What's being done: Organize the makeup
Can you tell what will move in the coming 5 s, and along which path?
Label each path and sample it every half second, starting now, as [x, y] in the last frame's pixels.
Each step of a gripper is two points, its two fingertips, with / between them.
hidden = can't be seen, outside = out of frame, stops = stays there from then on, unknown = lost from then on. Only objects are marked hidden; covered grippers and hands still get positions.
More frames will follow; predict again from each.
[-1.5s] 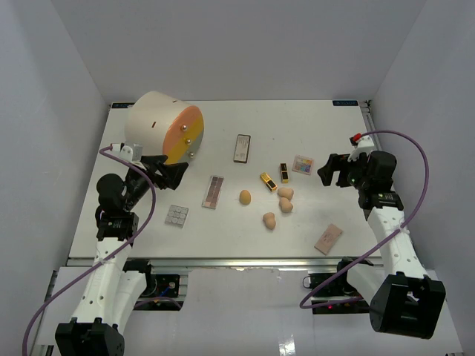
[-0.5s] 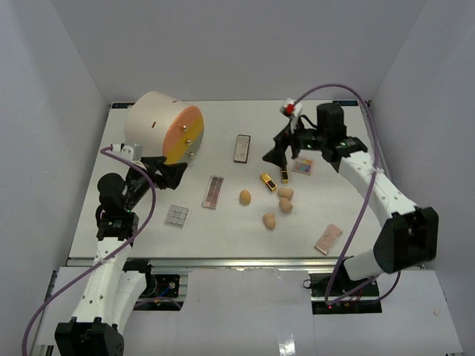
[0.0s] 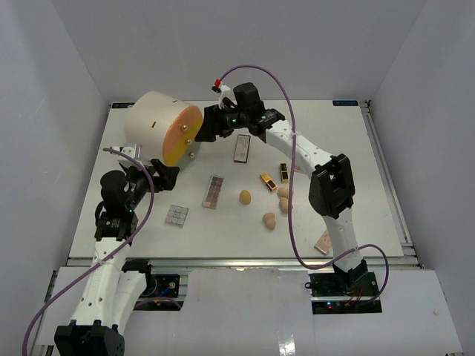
orange drawer: [182, 130] [182, 130] [182, 130] [182, 130] [183, 130] [189, 133] [195, 137] [194, 135] [191, 131] stops
robot's left gripper: [157, 166]/[178, 167] [154, 170]/[175, 169] [154, 170]/[175, 169] [153, 170]/[175, 169] [153, 170]/[175, 169] [152, 169]/[173, 168] [151, 168]/[173, 168] [153, 168]/[175, 169] [154, 168]/[175, 169] [157, 167]/[178, 170] [202, 180]/[215, 186]
robot's right gripper: [196, 138]/[208, 133] [185, 129]/[195, 128] [182, 127]/[191, 125] [182, 126]/[187, 126] [182, 127]/[185, 126] [204, 137]/[206, 136] [212, 144]/[215, 143] [210, 133]/[213, 132] [205, 131]/[208, 130] [213, 142]/[223, 139] [264, 174]/[269, 156]

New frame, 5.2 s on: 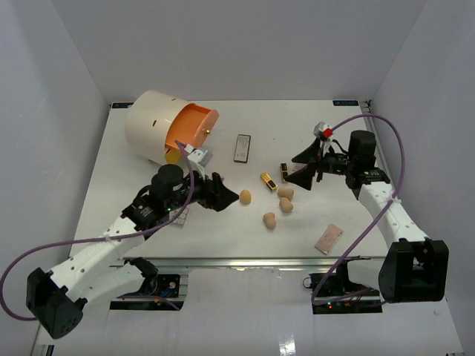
egg-shaped tan sponge: [245, 197] [245, 197] [245, 197] [245, 197] hidden hidden hidden hidden [201, 118] stops
robot's left gripper: [224, 188]/[238, 196] [244, 191]/[259, 197] [244, 189]/[253, 193] [240, 188]/[246, 190] [244, 182]/[244, 182] [201, 107]/[201, 107] [196, 108]/[196, 108] [188, 109]/[202, 110] [186, 102]/[209, 104] [173, 159]/[195, 166] [166, 172]/[189, 178]
robot's right gripper: [284, 178]/[291, 160] [300, 178]/[307, 162] [299, 179]/[307, 163] [300, 180]/[308, 164] [302, 180]/[309, 165] [302, 180]/[309, 165] [302, 180]/[309, 166] [302, 180]/[309, 166] [283, 201]/[287, 183] [271, 226]/[277, 204] [268, 222]/[271, 217]

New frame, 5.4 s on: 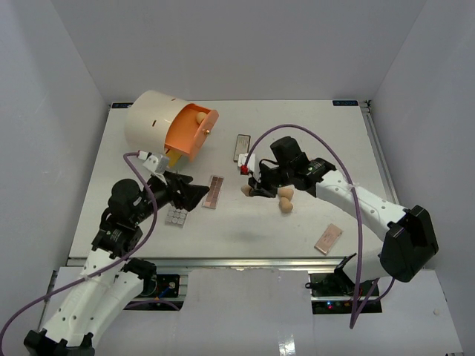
gourd-shaped beige sponge: [249, 191] [235, 179] [235, 179] [236, 179] [234, 172] [213, 128] [200, 111] hidden hidden [189, 127] [189, 127]
robot's left gripper: [192, 177]/[208, 187] [214, 175]/[222, 177] [227, 175]/[232, 176] [233, 175]/[235, 175] [233, 167]/[234, 168] [210, 112]/[211, 112] [193, 112]/[194, 112] [180, 110]/[198, 110] [193, 138]/[208, 142] [208, 184]/[217, 187] [217, 191]/[225, 194]
robot's right gripper: [249, 194]/[249, 192] [234, 183]/[234, 181] [233, 183]/[233, 181] [234, 182]/[234, 179] [237, 193]/[239, 168] [268, 193]/[274, 168] [275, 190]/[281, 166] [276, 187]/[284, 166] [283, 184]/[294, 173] [285, 196]/[295, 186] [288, 191]/[289, 190]

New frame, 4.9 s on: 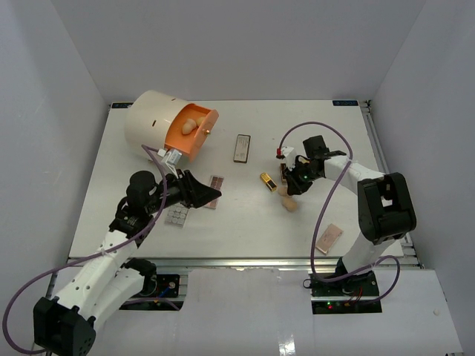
gourd-shaped beige sponge: [286, 191] [279, 186] [274, 187] [273, 188] [267, 183] [230, 134] hidden [183, 143] stops
gourd-shaped beige sponge: [289, 204] [287, 206] [286, 207] [286, 207] [286, 207] [286, 207] [286, 207] [286, 207] [286, 207] [286, 206] [269, 186]
robot's left gripper: [213, 190]/[221, 193] [242, 193]/[251, 194] [265, 179]/[273, 179] [273, 182]/[275, 182] [268, 181]/[268, 181] [216, 122]/[216, 122] [192, 119]/[192, 119] [178, 119]/[192, 119] [170, 128]/[193, 130] [193, 177]/[209, 180] [209, 196]/[219, 196]
robot's right gripper: [288, 193]/[290, 191] [283, 181]/[283, 180] [276, 188]/[276, 186] [276, 188]/[277, 186] [274, 194]/[280, 176] [278, 194]/[283, 174] [278, 194]/[284, 174] [278, 196]/[284, 176] [282, 205]/[290, 188] [284, 215]/[291, 204] [277, 195]/[277, 193]

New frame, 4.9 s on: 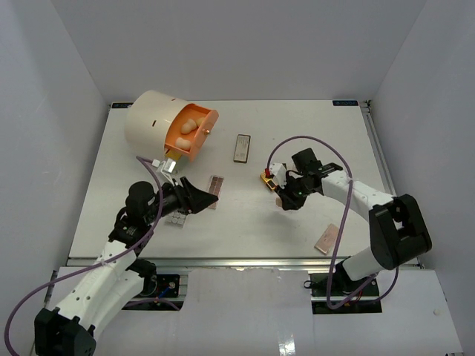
gourd-shaped beige sponge: [283, 202] [216, 120] [193, 113] hidden hidden hidden hidden hidden hidden hidden hidden
robot's left gripper: [208, 196]/[217, 197] [181, 179]/[197, 181] [157, 189]/[176, 187] [157, 190]/[176, 188] [161, 181]/[183, 180] [169, 135]/[195, 141] [185, 120]/[207, 129] [180, 113]/[198, 119] [179, 116]/[196, 121] [163, 119]/[178, 123] [170, 114]/[189, 119]
robot's right gripper: [283, 208]/[284, 206] [221, 118]/[222, 115] [186, 123]/[187, 120] [181, 126]/[191, 107] [182, 128]/[192, 105] [220, 138]/[227, 118] [235, 149]/[243, 132] [240, 158]/[247, 143] [244, 156]/[252, 141] stops

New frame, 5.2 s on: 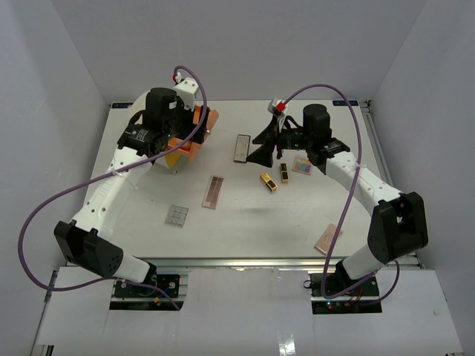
orange drawer: [191, 131] [191, 131] [191, 131] [186, 129] [181, 127] stops
robot's left gripper: [179, 120]/[204, 129] [179, 125]/[203, 135] [180, 112]/[204, 122] [172, 108]/[195, 119] [158, 110]/[183, 118] [154, 111]/[179, 118] [158, 110]/[186, 113] [151, 153]/[178, 153] [151, 164]/[175, 162] [154, 170]/[178, 168] [158, 173]/[181, 170]
robot's right gripper: [246, 158]/[252, 142] [246, 159]/[252, 143] [246, 160]/[251, 144] [246, 160]/[251, 144] [247, 161]/[251, 145] [246, 165]/[250, 150] [204, 152]/[213, 139] [186, 142]/[197, 138] [183, 137]/[189, 136] [183, 138]/[186, 137] [200, 148]/[203, 147]

